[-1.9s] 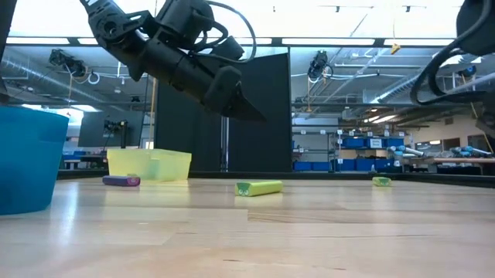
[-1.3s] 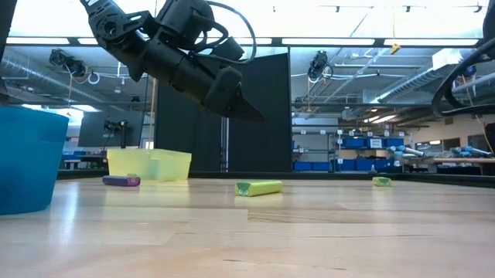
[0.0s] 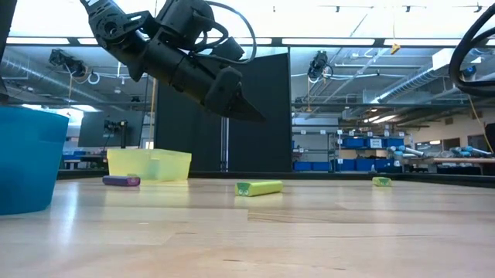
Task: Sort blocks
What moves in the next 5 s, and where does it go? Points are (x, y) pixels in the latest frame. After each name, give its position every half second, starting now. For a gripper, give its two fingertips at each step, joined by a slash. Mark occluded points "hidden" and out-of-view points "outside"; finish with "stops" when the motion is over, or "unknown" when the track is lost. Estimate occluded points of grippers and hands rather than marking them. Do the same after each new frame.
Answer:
teal block: hidden hidden hidden hidden hidden hidden (338, 105) (289, 36) (289, 34) (288, 31) (247, 56)
robot's left gripper: (263, 119)/(263, 119) (263, 119)/(263, 119) (263, 118)/(263, 118) (263, 118)/(263, 118) (263, 118)/(263, 118) (264, 104)/(265, 104) (248, 75)/(248, 74) (267, 52)/(266, 42) (287, 40)/(287, 25) (296, 41)/(298, 33) (290, 51)/(293, 47)
robot's right gripper: outside outside outside outside outside outside (328, 83)/(326, 85) (287, 6)/(286, 12) outside/(285, 6) outside/(284, 6) (281, 15)/(285, 23)

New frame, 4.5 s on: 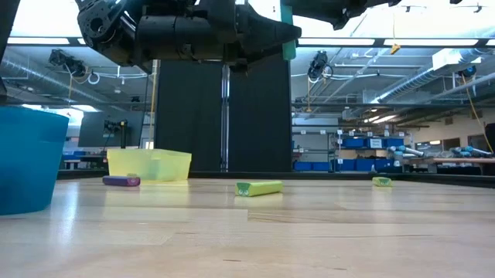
teal block: (288, 31) (247, 56) (205, 81) (172, 106) (169, 133) (166, 159) (166, 172) stops
robot's left gripper: (296, 41)/(298, 33) (290, 51)/(293, 47) (219, 67)/(220, 65) (165, 115)/(168, 115) (151, 155)/(155, 156) (149, 159)/(155, 161) (183, 122)/(186, 121) (197, 88)/(197, 83) (191, 74)/(190, 70) stops
robot's right gripper: outside/(284, 6) (281, 15)/(285, 23) outside (305, 14)/(307, 14) (309, 29)/(309, 29) (305, 35)/(306, 36) (319, 68)/(320, 70) (340, 114)/(347, 117) (371, 164)/(390, 166) (369, 181)/(388, 181) (370, 184)/(379, 183)

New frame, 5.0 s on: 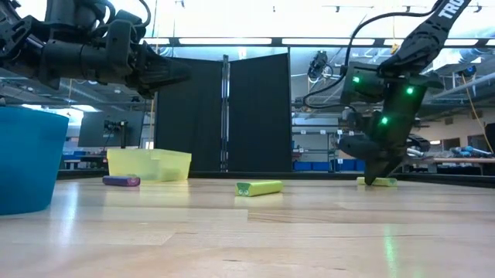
yellow-green block: (377, 181) (360, 161) (401, 90) hidden hidden hidden hidden hidden hidden hidden hidden
robot's left gripper: (191, 75)/(191, 70) (191, 76)/(191, 71) (191, 76)/(191, 71) (191, 76)/(191, 71) (191, 80)/(190, 76) (191, 83)/(190, 79) (190, 79)/(187, 75) (188, 86)/(184, 83) (178, 105)/(178, 105) (151, 128)/(150, 128) (136, 155)/(124, 156)
robot's right gripper: (370, 184)/(379, 183) (355, 164)/(360, 163) (394, 91)/(396, 97) outside outside outside outside outside (441, 81)/(441, 81) (329, 130)/(329, 131) (328, 131)/(328, 132)

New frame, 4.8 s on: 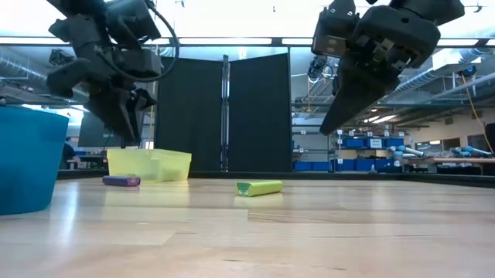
purple block: (121, 181) (121, 181) (113, 181) (116, 156) (49, 106) hidden hidden hidden hidden hidden hidden
robot's left gripper: (136, 141)/(130, 141) (139, 167)/(123, 170) (128, 186)/(111, 190) (134, 171)/(124, 172) (68, 87)/(42, 82) outside (20, 141)/outside (35, 79)/outside (115, 62)/(108, 60) (126, 45)/(123, 44) (127, 41)/(125, 40)
robot's right gripper: (327, 131)/(326, 132) (331, 131)/(330, 132) (336, 131)/(336, 131) (339, 133)/(339, 133) (345, 137)/(344, 137) (332, 128)/(332, 129) (303, 118)/(300, 121) (284, 106)/(282, 110) (259, 79)/(258, 82) (265, 150)/(258, 150) (268, 182)/(253, 176)

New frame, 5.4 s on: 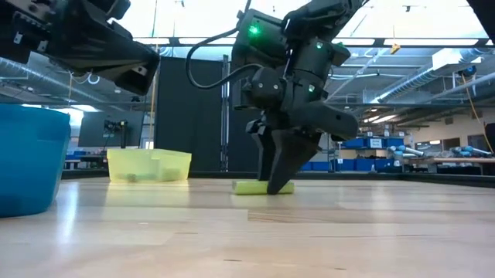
yellow-green block: (263, 188) (255, 157) (247, 123) (246, 109) (243, 99) (239, 93) (236, 90) (232, 86) (232, 86) (228, 84) (195, 95)
robot's left gripper: (142, 53)/(140, 52) (171, 74)/(170, 72) (187, 88)/(186, 71) (196, 88)/(199, 69) (201, 84)/(205, 65) (203, 87)/(207, 66) (218, 92)/(222, 70) (222, 93)/(227, 72) (226, 90)/(227, 82) (226, 89)/(227, 83) (189, 98)/(191, 97)
robot's right gripper: (275, 192)/(264, 188) (260, 156)/(256, 150) (255, 127)/(254, 119) (254, 117)/(254, 109) (247, 102)/(248, 95) (245, 100)/(246, 93) (238, 92)/(239, 85) (237, 89)/(238, 82) (238, 91)/(239, 84) (246, 76)/(249, 62) (291, 80)/(293, 70)

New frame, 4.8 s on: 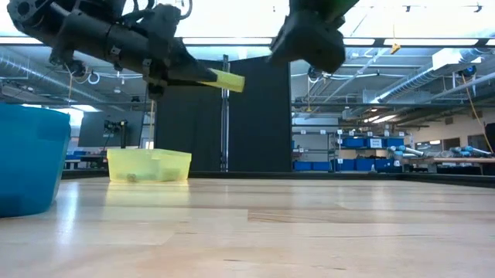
yellow-green block: (220, 80) (157, 118) (159, 129) (201, 105) (238, 85) (258, 77) (278, 69) hidden hidden hidden hidden
robot's left gripper: (215, 83)/(217, 79) (154, 116)/(157, 116) (154, 130)/(157, 130) (192, 97)/(194, 94) (237, 86)/(237, 78) (275, 70)/(275, 62) (278, 70)/(279, 62) (277, 72)/(278, 54) (244, 45)/(244, 30) (211, 38)/(208, 24) (207, 38)/(203, 25)
robot's right gripper: (271, 65)/(274, 51) (299, 111)/(300, 106) (326, 129)/(326, 129) (351, 98)/(351, 98) (285, 56)/(286, 52) (287, 71)/(290, 58) (290, 79)/(290, 74) (312, 52)/(312, 50) outside outside outside

